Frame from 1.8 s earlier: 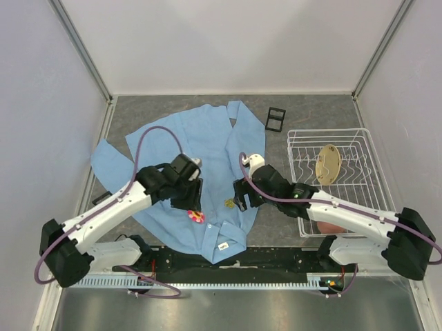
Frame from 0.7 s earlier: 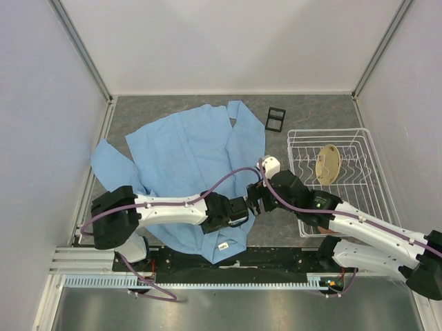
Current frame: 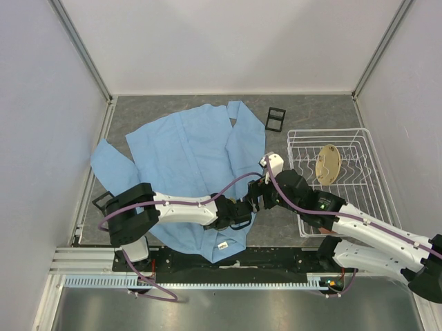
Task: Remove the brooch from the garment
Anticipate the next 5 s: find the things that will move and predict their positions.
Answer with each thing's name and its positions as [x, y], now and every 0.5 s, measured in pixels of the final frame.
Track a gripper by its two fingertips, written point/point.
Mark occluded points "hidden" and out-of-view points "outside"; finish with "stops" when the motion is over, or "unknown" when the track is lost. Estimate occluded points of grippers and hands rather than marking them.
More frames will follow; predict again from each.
pink flower brooch: hidden [193, 216] [189, 207] [189, 207] [189, 208] [187, 208] stops
robot's left gripper: [198, 212]/[199, 213] [200, 216]/[200, 216] [196, 201]/[196, 201] [197, 198]/[197, 198] [193, 203]/[193, 203] [187, 200]/[187, 200] [184, 200]/[186, 198] [179, 207]/[188, 199] [181, 209]/[183, 206] [182, 209]/[182, 209] [183, 210]/[183, 210]
robot's right gripper: [244, 198]/[261, 188] [236, 198]/[252, 188] [228, 205]/[243, 196] [212, 208]/[217, 204] [201, 212]/[204, 210] [194, 211]/[196, 209] [189, 210]/[190, 209] stops

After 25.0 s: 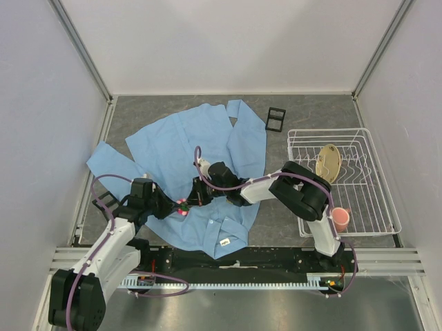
robot's right gripper: [186, 204]/[186, 204] [185, 204]/[185, 204] [179, 203]/[179, 203] [179, 204]/[179, 204] [187, 206]/[187, 206] [195, 206]/[195, 206] [194, 209]/[194, 209] [192, 207]/[192, 207] [191, 205]/[191, 205] stops

